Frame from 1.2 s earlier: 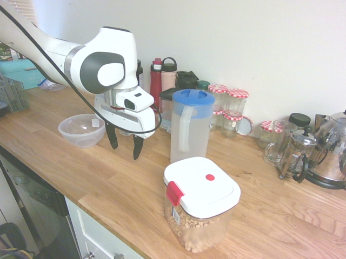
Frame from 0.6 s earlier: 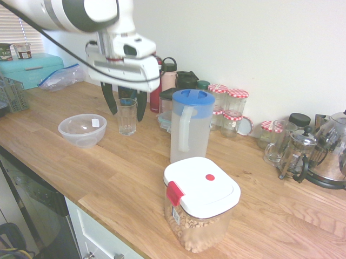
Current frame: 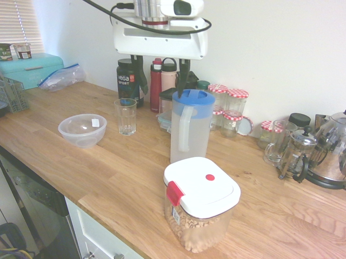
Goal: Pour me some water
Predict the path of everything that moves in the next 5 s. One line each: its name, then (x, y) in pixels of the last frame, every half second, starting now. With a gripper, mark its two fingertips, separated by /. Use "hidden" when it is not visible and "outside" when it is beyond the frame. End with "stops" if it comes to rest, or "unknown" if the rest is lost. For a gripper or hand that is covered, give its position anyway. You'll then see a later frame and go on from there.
translucent pitcher with blue lid: (191, 128) (191, 128) (192, 128) (195, 128) (193, 128) (192, 125) (171, 107) (144, 87) (138, 90) (133, 96) (137, 102)
gripper: (176, 93)/(146, 89) (195, 113)/(167, 108) (201, 121)/(174, 116) (199, 123)/(180, 119) (197, 123)/(181, 120) (190, 121)/(188, 120) (178, 88)/(175, 88) (153, 70)/(150, 71) (142, 67)/(139, 68) (137, 68)/(134, 69) (137, 82)/(135, 83)

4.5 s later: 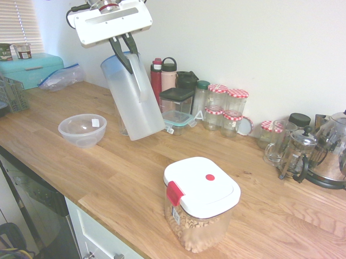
translucent pitcher with blue lid: (133, 96) (136, 102) (140, 108) (143, 110) (140, 106) (135, 85) (153, 86) (179, 103) (190, 118) (190, 124) (188, 128)
gripper: (137, 67)/(135, 68) (137, 81)/(135, 82) (139, 82)/(136, 84) (142, 80)/(139, 81) (141, 81)/(139, 82) (137, 59)/(134, 60) (153, 49)/(149, 50) (176, 94)/(173, 94) (185, 110)/(183, 110) (178, 116)/(176, 116) (173, 121)/(171, 120)

